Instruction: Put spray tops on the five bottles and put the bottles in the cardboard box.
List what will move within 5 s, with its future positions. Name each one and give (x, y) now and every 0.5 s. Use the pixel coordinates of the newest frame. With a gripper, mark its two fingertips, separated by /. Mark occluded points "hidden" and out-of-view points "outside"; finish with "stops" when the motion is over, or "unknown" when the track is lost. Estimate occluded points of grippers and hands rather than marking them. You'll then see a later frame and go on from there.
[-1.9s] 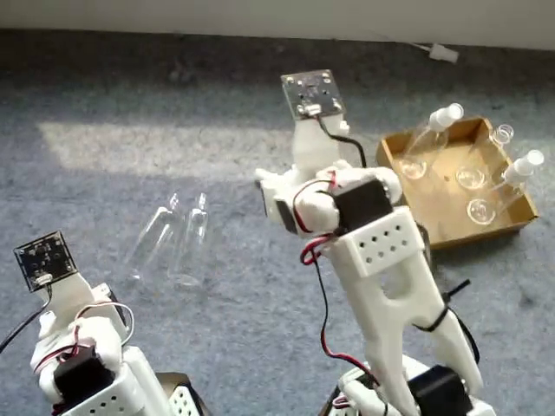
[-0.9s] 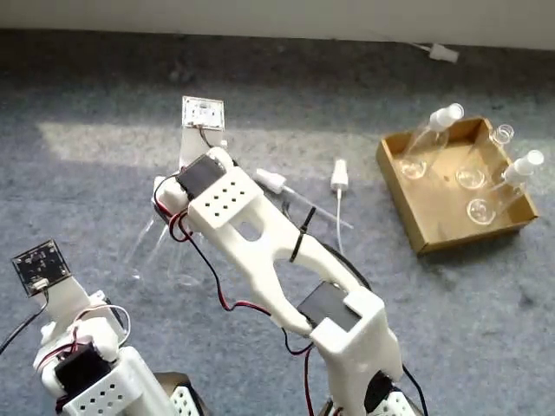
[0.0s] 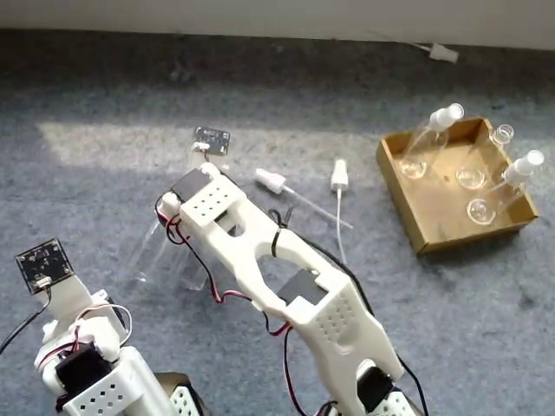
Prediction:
clear plastic bottle: (199, 248) (237, 216) (268, 159) (313, 175) (345, 224) (335, 257) (329, 273) (329, 273) hidden hidden hidden
left gripper: (95, 302)/(106, 296) (96, 302)/(106, 296) (96, 302)/(107, 296) (96, 302)/(107, 296) (96, 302)/(107, 296) (110, 297)/(121, 294) (140, 291)/(152, 290) (156, 289)/(168, 290) stops
right gripper: (180, 242)/(217, 246) (222, 205)/(253, 209) (249, 150)/(286, 146) (290, 168)/(332, 160) (322, 219)/(362, 211) (315, 258)/(349, 245) (310, 276)/(342, 261) (309, 280)/(341, 264) (307, 290)/(339, 270) (304, 300)/(338, 277) (304, 302)/(337, 278)

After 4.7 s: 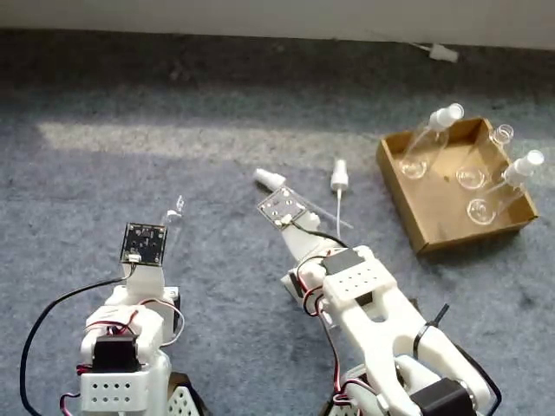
right gripper: (304, 302)/(337, 278) (304, 302)/(337, 278) (303, 301)/(338, 278) (303, 299)/(339, 275) (303, 296)/(341, 272) (310, 296)/(351, 270) (304, 293)/(343, 270) (303, 301)/(340, 277) (300, 316)/(336, 292) (296, 310)/(331, 285) (296, 300)/(332, 274)

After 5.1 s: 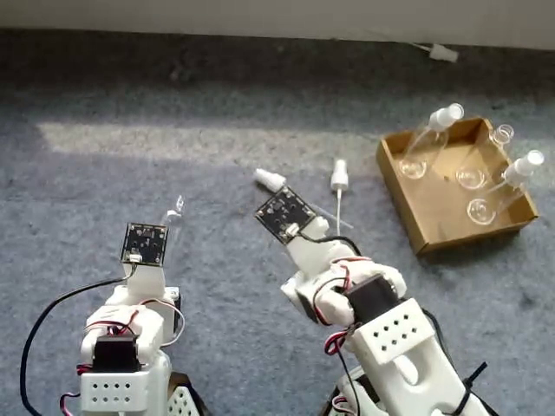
clear plastic bottle: hidden hidden hidden hidden hidden hidden hidden (325, 296) (336, 270) (350, 253) (352, 244)
clear plastic bottle: (165, 243) (165, 243) (165, 243) (165, 243) (165, 243) (165, 243) (165, 243) (165, 243) (162, 237) (155, 228) (150, 226)
left gripper: (157, 289)/(168, 290) (157, 289)/(168, 290) (157, 289)/(168, 290) (157, 289)/(168, 290) (157, 289)/(168, 290) (157, 289)/(168, 290) (157, 289)/(168, 290) (157, 289)/(168, 290) (154, 283)/(165, 284) (145, 271)/(156, 272) (135, 267)/(146, 268)
right gripper: (296, 298)/(333, 271) (298, 310)/(334, 285) (300, 322)/(335, 299) (298, 318)/(332, 295) (297, 314)/(328, 291) (295, 310)/(325, 287) (298, 314)/(325, 292) (305, 305)/(332, 283) (315, 274)/(348, 256) (327, 250)/(366, 238) (328, 233)/(371, 227)

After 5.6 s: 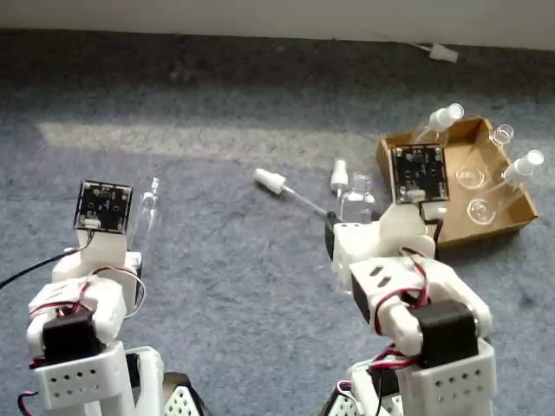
clear plastic bottle: (356, 234) (358, 239) (362, 242) (383, 245) (383, 245) (381, 246) (380, 247) (379, 246) (377, 244) (385, 252) (388, 247)
white spray top with tube: (288, 191) (288, 191) (288, 191) (288, 191) (288, 191) (289, 191) (281, 204) (268, 203) (258, 179) (244, 177) (230, 185)
left gripper: (123, 262)/(134, 263) (156, 241)/(167, 245) (183, 217)/(195, 222) (226, 200)/(243, 203) (242, 197)/(281, 182) (251, 196)/(293, 171) (253, 197)/(282, 179) (253, 180)/(270, 173) (250, 149)/(268, 149) (239, 141)/(259, 144) (222, 141)/(244, 144)
right gripper: (330, 213)/(377, 215) (331, 226)/(382, 224) (334, 228)/(387, 227) (353, 226)/(408, 230) (353, 227)/(408, 230) (352, 229)/(407, 231) (351, 231)/(406, 231) (350, 230)/(405, 230) (348, 228)/(403, 228) (356, 233)/(411, 235) (357, 227)/(413, 228)

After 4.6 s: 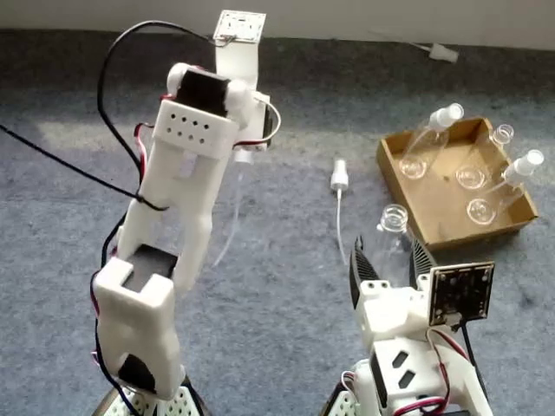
clear plastic bottle: (388, 256) (387, 242) (370, 223) (330, 232) (288, 245) (284, 235) stops
white spray top with tube: (240, 178) (227, 188) (241, 189) (245, 159) (246, 122) (244, 106) (249, 131) (257, 157) (265, 180) (273, 198) (273, 198)
left gripper: (236, 141)/(256, 144) (219, 142)/(241, 144) (235, 141)/(260, 144) (232, 116)/(263, 117) (222, 86)/(260, 86) (217, 77)/(258, 75) (224, 104)/(265, 106) (235, 132)/(274, 136) (247, 154)/(281, 159) (260, 172)/(289, 181) (261, 172)/(289, 182)
right gripper: (359, 236)/(414, 237) (356, 222)/(411, 223) (340, 209)/(392, 205) (301, 220)/(348, 209) (259, 236)/(302, 218) (257, 225)/(300, 208) stops

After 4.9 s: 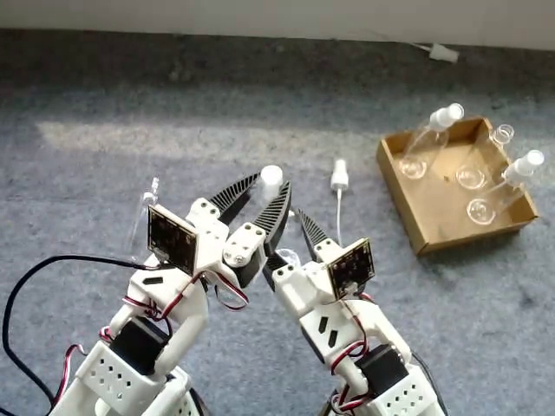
clear plastic bottle: (284, 235) (284, 235) (284, 236) (284, 237) (284, 236) (284, 234) (289, 231) (323, 217) (388, 201) (425, 189) (447, 177)
white spray top with tube: (273, 198) (274, 198) (279, 207) (278, 210) (280, 208) (283, 206) (288, 204) (324, 191) (389, 177) (433, 165) (457, 153)
left gripper: (260, 172)/(289, 182) (262, 172)/(291, 181) (269, 183)/(297, 194) (267, 190)/(296, 201) (261, 201)/(296, 215) (228, 215)/(258, 225) (167, 201)/(180, 204) (157, 224)/(169, 225) (161, 242)/(175, 243) (161, 246)/(176, 246) (161, 248)/(176, 248)
right gripper: (256, 226)/(298, 208) (256, 226)/(298, 208) (256, 227)/(298, 209) (255, 229)/(298, 211) (256, 228)/(298, 209) (256, 226)/(298, 208) (261, 223)/(304, 206) (297, 206)/(342, 196) (365, 177)/(415, 175) (404, 163)/(456, 167) (426, 156)/(476, 162)

